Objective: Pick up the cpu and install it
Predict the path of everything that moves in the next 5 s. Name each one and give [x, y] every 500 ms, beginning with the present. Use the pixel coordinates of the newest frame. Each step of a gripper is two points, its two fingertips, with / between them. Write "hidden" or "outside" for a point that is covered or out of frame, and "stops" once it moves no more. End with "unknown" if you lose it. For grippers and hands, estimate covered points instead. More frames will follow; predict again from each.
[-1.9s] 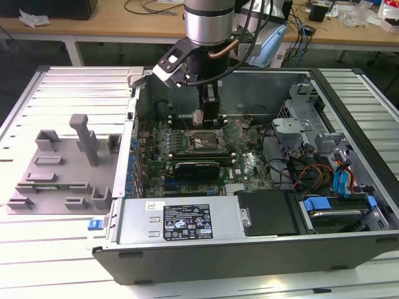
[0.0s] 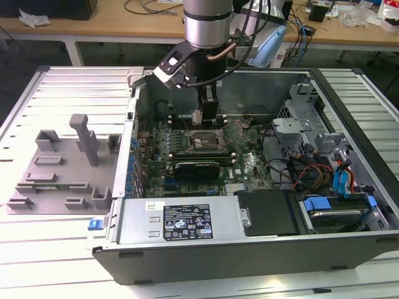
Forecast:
square silver CPU: [204, 118] [204, 121] [204, 123] [203, 126] [203, 128] [203, 130] [204, 132] [206, 134] stops
gripper: [206, 128]/[204, 114] [206, 131]/[203, 118] [205, 135]/[203, 122] [205, 138]/[203, 125] [205, 138]/[203, 125] [205, 141]/[202, 128] [207, 143]/[205, 130] stops

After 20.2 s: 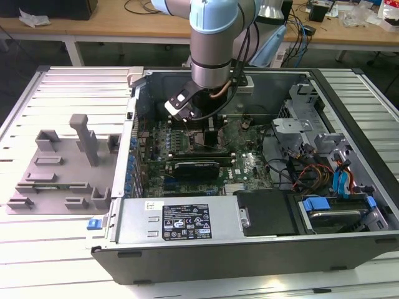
gripper: [209, 150]/[207, 135] [209, 149]/[207, 135] [209, 149]/[207, 134] [209, 149]/[207, 134] [208, 149]/[207, 134] [209, 147]/[207, 132] [208, 146]/[207, 134] [208, 143]/[207, 138] stops

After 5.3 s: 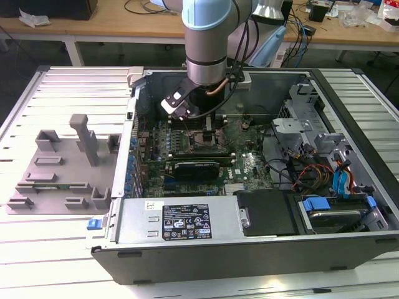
gripper: [207, 140]/[207, 140] [207, 141]/[207, 140] [208, 140]/[207, 140] [208, 138]/[208, 137] [208, 132]/[208, 131] [209, 128]/[209, 128] [204, 128]/[204, 128] [206, 128]/[206, 128] stops

